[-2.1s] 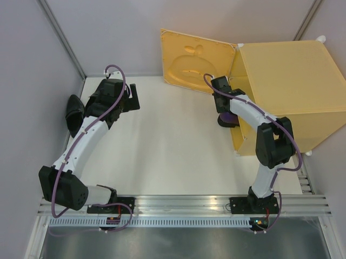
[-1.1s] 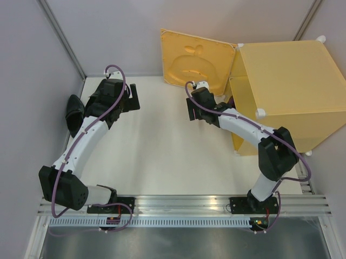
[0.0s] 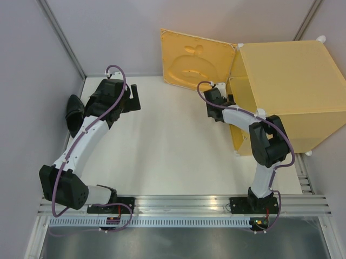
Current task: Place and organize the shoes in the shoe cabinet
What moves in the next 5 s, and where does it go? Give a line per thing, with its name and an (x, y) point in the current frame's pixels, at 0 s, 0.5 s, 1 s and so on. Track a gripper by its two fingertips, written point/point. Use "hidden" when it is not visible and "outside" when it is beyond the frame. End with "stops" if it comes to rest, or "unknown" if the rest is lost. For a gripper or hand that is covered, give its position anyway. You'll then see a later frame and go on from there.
black leather loafer: (78, 119) (78, 119) (78, 119) (78, 119) (78, 119) (78, 119) (78, 118) (76, 116) (103, 92) (169, 103) (194, 122)
robot's left gripper: (118, 105)/(137, 103) (118, 106)/(137, 103) (118, 106)/(137, 103) (106, 108)/(124, 102) (68, 128)/(79, 113) (70, 142)/(77, 128) (76, 137)/(78, 133) (79, 140)/(79, 140) (94, 123)/(94, 123) (158, 121)/(158, 121) (174, 130)/(175, 130)
robot's right gripper: (216, 112)/(231, 111) (217, 112)/(231, 111) (202, 114)/(217, 111) (191, 120)/(206, 115) (189, 133)/(202, 127) (188, 133)/(201, 127) (189, 133)/(201, 127) (189, 134)/(202, 128) (191, 130)/(205, 125) (199, 126)/(213, 120) (207, 129)/(222, 124)

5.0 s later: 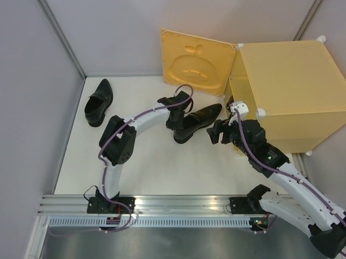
black leather loafer: (196, 123) (197, 124) (197, 124) (197, 124) (197, 121) (197, 111) (218, 93) (240, 87) (248, 85) (252, 84) (252, 86)
robot's left gripper: (174, 129)/(177, 130) (159, 114)/(176, 115) (116, 122)/(134, 116) (104, 139)/(123, 133) stops
robot's right gripper: (207, 129)/(222, 124) (198, 132)/(212, 126) (178, 135)/(190, 127) (171, 134)/(178, 129) (172, 131)/(172, 131) (173, 120)/(173, 120) (197, 93)/(197, 93) (215, 82)/(215, 82) (223, 80)/(223, 80) (229, 77)/(232, 76) (227, 77)/(236, 74)

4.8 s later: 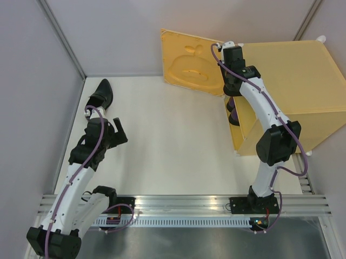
black leather loafer: (252, 86) (252, 86) (252, 86) (252, 86) (253, 86) (259, 87) stops
robot's left gripper: (106, 140)/(124, 134) (106, 140)/(124, 134) (106, 140)/(124, 134) (106, 140)/(124, 134) (106, 140)/(124, 134) (106, 140)/(124, 134) (106, 140)/(124, 134) (106, 140)/(124, 134) (106, 141)/(125, 136) (94, 131)/(109, 120) (79, 121)/(90, 107)
robot's right gripper: (229, 77)/(233, 76) (220, 77)/(236, 72) (206, 75)/(223, 68) (200, 86)/(217, 81) (208, 85)/(225, 83) (218, 84)/(235, 83) (218, 83)/(236, 83) (204, 84)/(223, 82) (186, 118)/(202, 113) (189, 131)/(204, 126) (191, 128)/(207, 123)

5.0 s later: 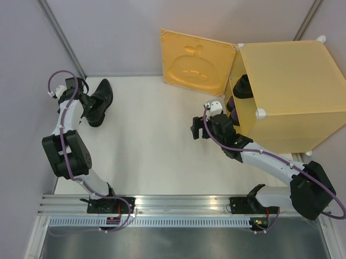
black leather loafer: (99, 103) (99, 103) (104, 100) (154, 112) (182, 137) (186, 141) (187, 141) (187, 141) (187, 142) (190, 143) (207, 118)
robot's left gripper: (79, 121)/(89, 107) (87, 120)/(91, 114) (93, 123)/(93, 123) (132, 130)/(132, 130) (156, 147)/(156, 147) (157, 143)/(171, 141) (128, 132)/(146, 125) (109, 144)/(128, 138) (104, 144)/(123, 137) stops
robot's right gripper: (191, 128)/(207, 123) (192, 128)/(208, 123) (191, 128)/(207, 123) (198, 126)/(214, 121) (203, 129)/(219, 124) (202, 132)/(219, 127) (188, 139)/(203, 133) (155, 148)/(168, 140) (153, 152)/(162, 146) (158, 150)/(158, 150) (176, 123)/(176, 123)

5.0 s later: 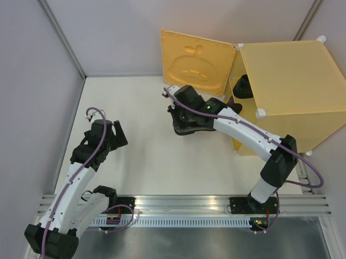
black leather loafer: (206, 118) (230, 109) (243, 104) (256, 103) (254, 107) (254, 107) (254, 107) (254, 107) (254, 107) (255, 107) (258, 106)
robot's right gripper: (174, 125)/(174, 125) (198, 110)/(198, 110) (211, 102)/(211, 102) (224, 99)/(225, 99) (226, 98)/(233, 94) (218, 94)/(235, 87) (205, 92)/(224, 85) (208, 108)/(228, 109) (216, 104)/(234, 112) (220, 100)/(235, 111) (230, 100)/(241, 109)

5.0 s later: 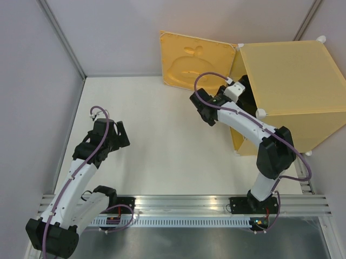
robot's right gripper: (230, 100)/(241, 109) (235, 103)/(243, 108) (227, 100)/(244, 108) (206, 104)/(224, 106) (217, 99)/(234, 100) (221, 97)/(238, 98) (222, 93)/(239, 95) (222, 92)/(240, 94) (209, 85)/(228, 84) (211, 83)/(229, 83) (219, 84)/(236, 85)

